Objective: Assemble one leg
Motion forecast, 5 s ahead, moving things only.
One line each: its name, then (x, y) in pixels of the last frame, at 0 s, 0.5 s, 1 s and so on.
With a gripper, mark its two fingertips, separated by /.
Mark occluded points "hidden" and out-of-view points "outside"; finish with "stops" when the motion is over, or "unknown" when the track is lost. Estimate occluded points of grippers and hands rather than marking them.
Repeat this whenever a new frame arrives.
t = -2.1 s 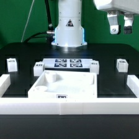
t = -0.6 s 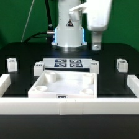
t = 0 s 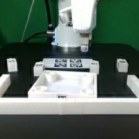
white square tabletop: (65, 85) (65, 85) (66, 86) (66, 87) (66, 88) (73, 88) (90, 88) (98, 88) (107, 88) stops
gripper: (85, 51)/(87, 47) (72, 75)/(74, 68) (67, 84)/(71, 76) (70, 80)/(71, 78) (70, 79)/(71, 78) (78, 80)/(78, 79) (92, 81)/(92, 79) (98, 82)/(98, 80) (106, 81)/(106, 80) (108, 85)/(104, 76) (108, 86)/(104, 76)

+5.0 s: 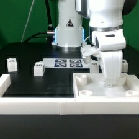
gripper: (108, 86)/(104, 76) (111, 65)/(108, 58) (108, 64)/(111, 57) (107, 64)/(122, 59) (116, 62)/(136, 59) (115, 63)/(135, 61) (117, 61)/(137, 60) (115, 59)/(133, 58) (114, 65)/(131, 64) (115, 65)/(129, 64) (118, 65)/(125, 64)

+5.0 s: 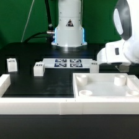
white table leg with tags: (123, 65) (124, 52) (125, 46) (126, 43) (124, 41) (122, 47) (123, 49) (130, 60) (135, 70) (137, 74) (138, 76)
gripper: (118, 65)/(125, 64) (118, 56)/(126, 55) (121, 45)/(129, 45) (119, 40)/(128, 39) (118, 42)/(127, 41) (116, 49)/(126, 47) (116, 49)/(125, 48) (123, 60)/(134, 58) (126, 72)/(137, 70) (132, 76)/outside (130, 74)/outside

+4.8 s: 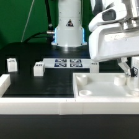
white table leg with tags: (138, 75) (136, 77) (133, 79) (133, 79) (133, 79) (134, 79) (134, 79) (134, 79) (134, 79) (137, 79) (136, 80)
gripper: (132, 76)/outside (128, 75)/(138, 73) (126, 80)/(137, 78) (126, 82)/(137, 80) (119, 83)/outside (119, 73)/outside (121, 72)/outside (124, 71)/outside (124, 72)/outside (131, 70)/outside (130, 70)/outside

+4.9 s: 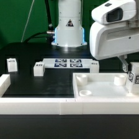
white table leg with tags: (136, 79) (136, 80) (135, 80) (135, 80) (135, 80) (135, 80) (135, 80) (136, 80) (135, 80) stops
gripper: (130, 70)/outside (131, 70)/outside (134, 69)/outside (129, 67)/outside (122, 71)/outside (125, 73)/outside (132, 72)/outside (131, 71)/outside (128, 72)/outside (129, 71)/(137, 74) (131, 70)/(136, 74)

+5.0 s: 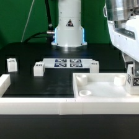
gripper: (131, 70)/(136, 74) (126, 69)/outside (124, 70)/outside (121, 73)/outside (128, 73)/outside (129, 72)/outside (131, 71)/outside (135, 70)/outside (133, 69)/outside (124, 69)/outside (121, 73)/outside

